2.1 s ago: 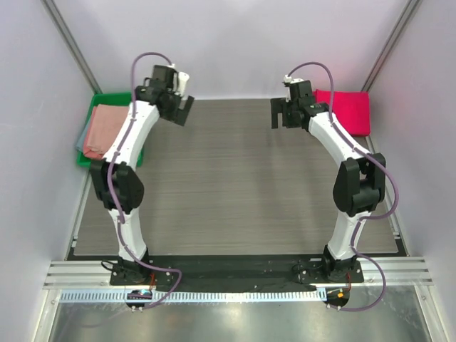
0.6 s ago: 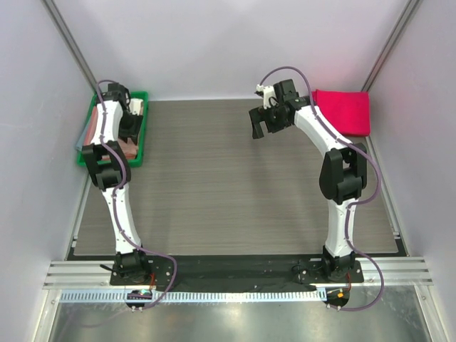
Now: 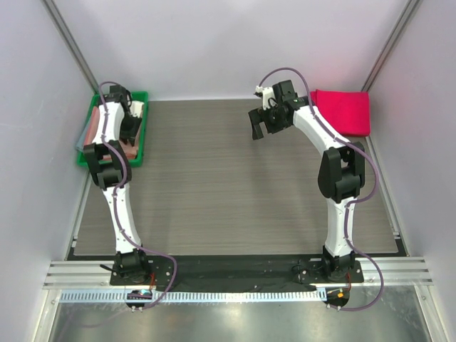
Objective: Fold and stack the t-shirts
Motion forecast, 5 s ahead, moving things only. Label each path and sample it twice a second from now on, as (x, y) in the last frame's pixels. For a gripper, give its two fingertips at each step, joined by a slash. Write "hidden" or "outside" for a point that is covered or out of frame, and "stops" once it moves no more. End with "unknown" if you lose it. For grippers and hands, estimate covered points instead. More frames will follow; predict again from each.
salmon pink printed t-shirt: (113, 132) (113, 132) (146, 139) (183, 147) (207, 165) (207, 166) (207, 166) (207, 166) (207, 166) (213, 165) (239, 163)
robot's left gripper: (128, 144)/(134, 145) (131, 144)/(131, 144) (107, 89)/(107, 89) (160, 66)/(160, 66) (196, 111)/(201, 115) (154, 110)/(168, 115) (131, 136)/(145, 138) (127, 142)/(142, 144) (127, 143)/(142, 145) (128, 142)/(143, 144) (125, 137)/(140, 140)
robot's right gripper: (253, 139)/(272, 131) (254, 139)/(272, 131) (261, 118)/(282, 109) (273, 91)/(298, 82) (268, 139)/(285, 120) (243, 184)/(248, 173) (235, 195)/(238, 186) (232, 191)/(235, 183) (230, 193)/(233, 186) (235, 178)/(235, 178) (230, 106)/(230, 106)

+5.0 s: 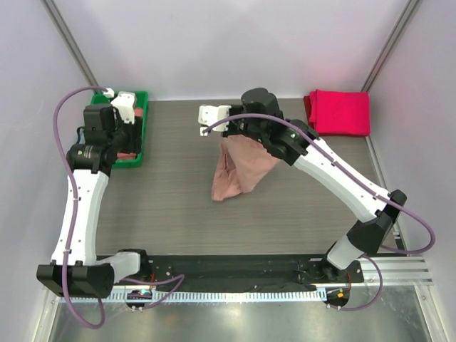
salmon pink printed t-shirt: (241, 163) (234, 160) (247, 165) (249, 165) (249, 164) (250, 163) (251, 143) (230, 125) (241, 187) (239, 191) (239, 192)
robot's left gripper: (126, 138)/(141, 140) (142, 147)/(155, 150) (198, 173)/(203, 176) (218, 176)/(221, 178) (216, 176)/(219, 178) (217, 178)/(217, 178) (184, 117)/(184, 117) (126, 91)/(127, 91) (173, 112)/(173, 112) (186, 127)/(186, 127) (182, 135)/(182, 135)
robot's right gripper: (230, 109)/(230, 108) (253, 85)/(253, 84) (274, 115)/(274, 115) (280, 114)/(280, 113) (282, 114)/(282, 113) (284, 113)/(284, 113) (298, 85)/(298, 85) (332, 77)/(332, 77) (286, 136)/(287, 135) (299, 138)/(304, 136) (299, 191)/(301, 186)

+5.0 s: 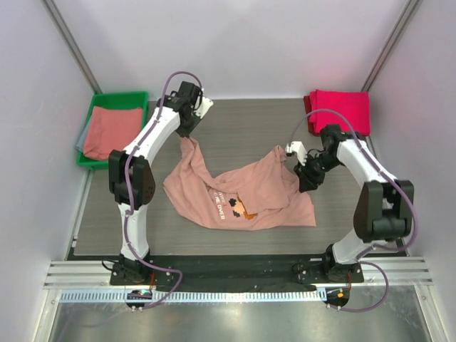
salmon pink printed t-shirt: (239, 192) (239, 192) (239, 192) (239, 192) (239, 192) (238, 192) (237, 192) (236, 144) (230, 121) (231, 143) (231, 173)
robot's left gripper: (182, 135)/(182, 135) (181, 138)/(181, 138) (175, 137)/(176, 137) (174, 136)/(175, 137) (174, 136)/(175, 136) (175, 136)/(175, 136) (175, 132)/(175, 132) (147, 82)/(147, 82) (104, 86)/(104, 86) (54, 82)/(55, 82) (135, 98)/(135, 98)
robot's right gripper: (299, 191)/(301, 186) (296, 197)/(293, 191) (290, 200)/(287, 194) (290, 209)/(286, 203) (289, 208)/(285, 203) (288, 206)/(285, 202) (282, 185)/(281, 185) (298, 59)/(298, 59) (342, 48)/(342, 48) (451, 50)/(452, 50) (339, 51)/(339, 51)

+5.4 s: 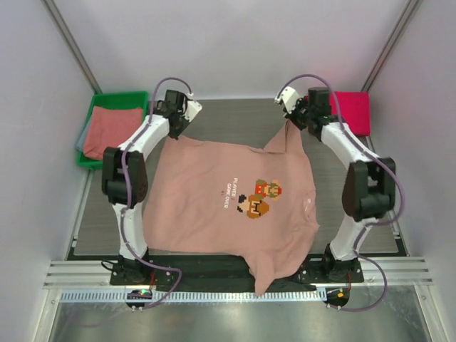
salmon pink printed t-shirt: (231, 200) (232, 174) (232, 165) (232, 163) (232, 164) (232, 164) (233, 159) (236, 157) (246, 195) (239, 218) (234, 205)
robot's left gripper: (172, 134)/(172, 134) (171, 108)/(171, 108) (168, 103)/(168, 103) (161, 100)/(161, 100) (161, 106)/(161, 106) (159, 109)/(159, 109) (139, 98)/(139, 98) (69, 113)/(69, 113) (67, 89)/(68, 89) (158, 138)/(158, 138) (173, 140)/(173, 140)
robot's right gripper: (293, 117)/(293, 117) (289, 85)/(289, 85) (290, 82)/(290, 82) (299, 84)/(299, 84) (298, 95)/(298, 95) (301, 103)/(301, 103) (328, 79)/(328, 79) (416, 88)/(417, 88) (449, 60)/(450, 60) (315, 116)/(315, 116) (296, 124)/(296, 124)

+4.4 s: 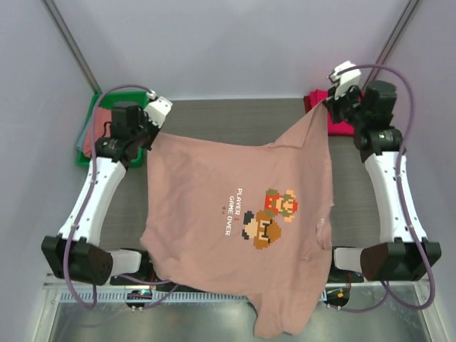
salmon pink printed t-shirt: (241, 219) (234, 210) (236, 189) (234, 184) (234, 184) (234, 185) (234, 187) (234, 191) (234, 196) stops
robot's left gripper: (151, 132)/(151, 133) (173, 144)/(173, 144) (170, 119)/(170, 119) (169, 117)/(169, 117) (166, 114)/(166, 114) (163, 121)/(163, 121) (162, 127)/(162, 127) (159, 134)/(159, 134) (158, 150)/(158, 150) (157, 159)/(157, 160) (151, 150)/(155, 154)
robot's right gripper: (324, 101)/(324, 101) (297, 132)/(297, 132) (295, 103)/(295, 103) (293, 105)/(293, 105) (301, 101)/(301, 101) (304, 113)/(304, 113) (305, 120)/(305, 120) (307, 132)/(307, 132) (307, 142)/(307, 142) (303, 158)/(303, 158) (305, 166)/(309, 163)

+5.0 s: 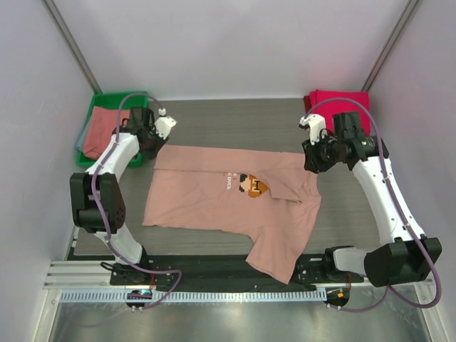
salmon pink printed t-shirt: (234, 198) (234, 198) (234, 198) (234, 198) (234, 198) (234, 198) (234, 198) (234, 197) (234, 193) (237, 185) (241, 177)
robot's left gripper: (151, 153)/(155, 156) (156, 143)/(163, 146) (157, 139)/(166, 142) (157, 141)/(166, 144) (155, 141)/(165, 144) (154, 140)/(166, 144) (159, 145)/(167, 148) (161, 146)/(167, 148) (163, 144)/(164, 144) (142, 112)/(142, 112) (104, 133)/(105, 134)
robot's right gripper: (305, 168)/(309, 165) (304, 162)/(309, 161) (309, 154)/(314, 153) (314, 151)/(319, 150) (312, 158)/(317, 157) (313, 158)/(319, 157) (313, 157)/(319, 156) (315, 157)/(318, 156) (316, 147)/(317, 147) (341, 100)/(341, 100) (379, 135)/(379, 135)

